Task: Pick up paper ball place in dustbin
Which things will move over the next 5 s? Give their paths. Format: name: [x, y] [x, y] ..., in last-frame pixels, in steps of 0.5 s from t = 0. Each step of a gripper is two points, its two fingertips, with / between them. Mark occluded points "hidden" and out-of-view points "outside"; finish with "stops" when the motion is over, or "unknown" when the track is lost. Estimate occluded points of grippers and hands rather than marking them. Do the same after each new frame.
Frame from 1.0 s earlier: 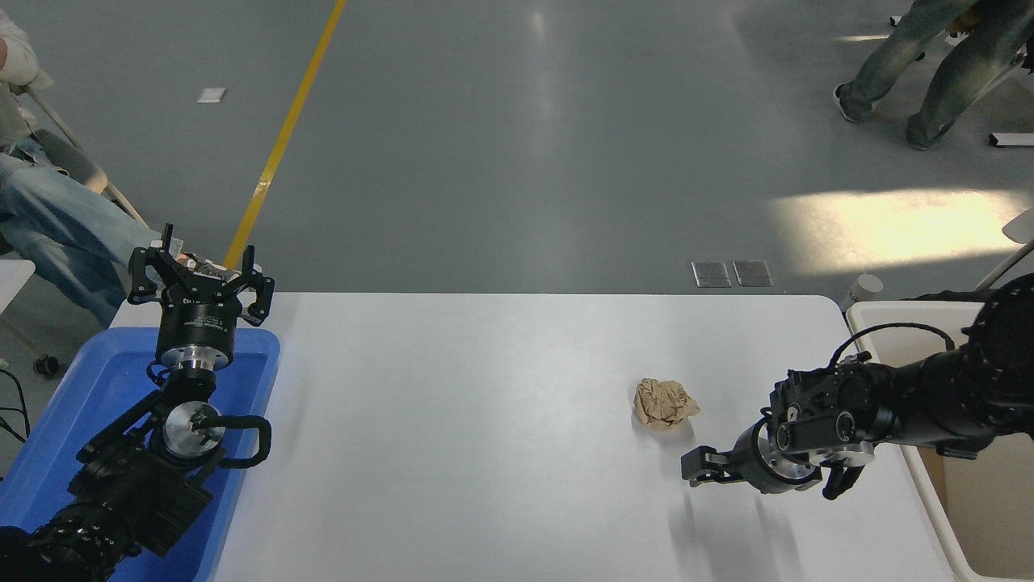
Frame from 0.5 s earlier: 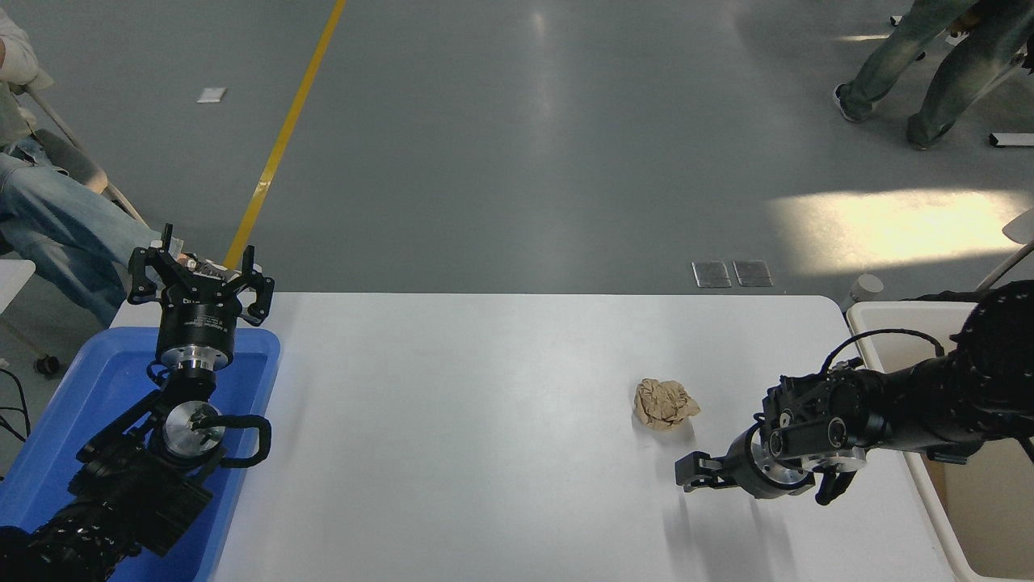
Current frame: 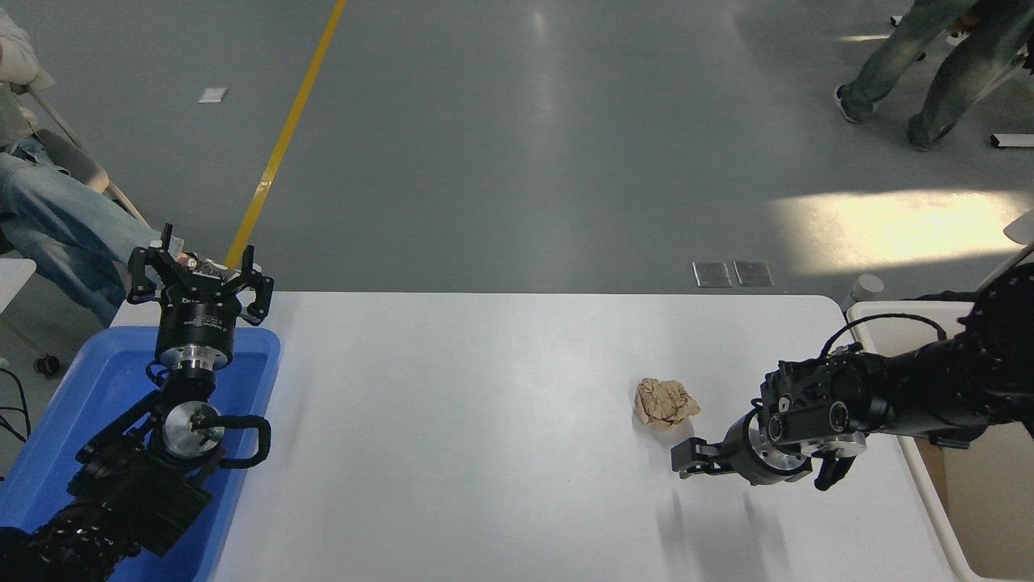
crumpled brown paper ball: [664, 404] [664, 404] [664, 404] [664, 404] [664, 404] [664, 404] [664, 404] [664, 404] [664, 404] [664, 403] [693, 379]
robot's right gripper: [688, 473]/[752, 480] [731, 398]/[803, 405] [750, 356]/[833, 363] [721, 330]/[812, 335] [706, 302]/[797, 302] [692, 275]/[772, 273] [638, 326]/[703, 328] [614, 385]/[673, 386] [631, 388]/[688, 381] [652, 398]/[682, 394] [679, 387]/[679, 387]

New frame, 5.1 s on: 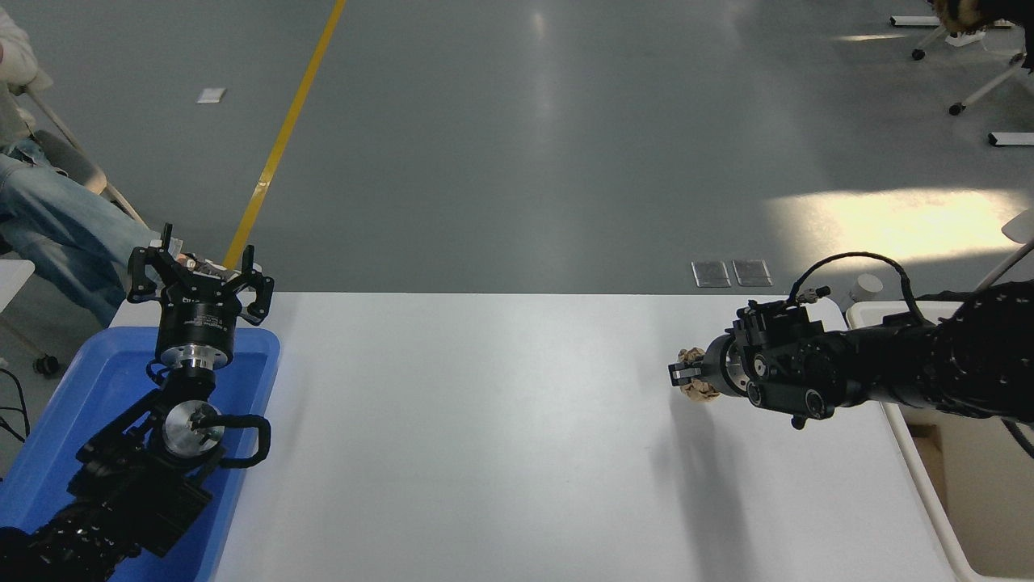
crumpled brown paper ball: [700, 373] [769, 323] [791, 301] [841, 291] [1016, 278] hidden [1031, 408] [971, 442] hidden hidden hidden
robot's right gripper: [695, 372]/[695, 372] [773, 307]/[773, 307] [777, 287]/[777, 287] [824, 284]/[824, 284] outside outside outside [955, 412]/[1026, 450] [941, 392]/[1008, 430] [891, 319]/[958, 349] [805, 326]/[881, 343]

